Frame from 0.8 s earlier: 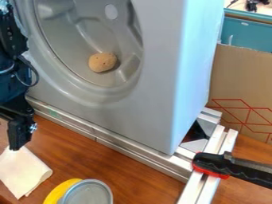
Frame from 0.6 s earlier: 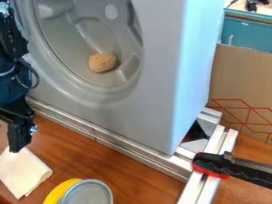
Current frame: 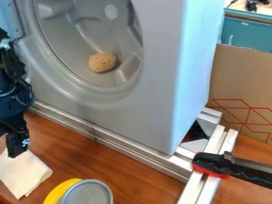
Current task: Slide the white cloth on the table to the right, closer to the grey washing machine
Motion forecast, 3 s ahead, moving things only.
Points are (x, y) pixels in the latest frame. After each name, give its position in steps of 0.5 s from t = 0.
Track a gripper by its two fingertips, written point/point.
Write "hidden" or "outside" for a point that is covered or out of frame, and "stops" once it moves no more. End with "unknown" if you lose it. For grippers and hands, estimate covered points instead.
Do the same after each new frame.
white cloth: (21, 170) (21, 170) (21, 170) (29, 163) (48, 149) (52, 145) (52, 144)
black robot gripper: (12, 157)/(0, 141) (15, 164)/(0, 149) (15, 175)/(0, 160) (24, 171)/(9, 157) (46, 156)/(29, 144) (47, 155)/(28, 144) (30, 135)/(9, 123)

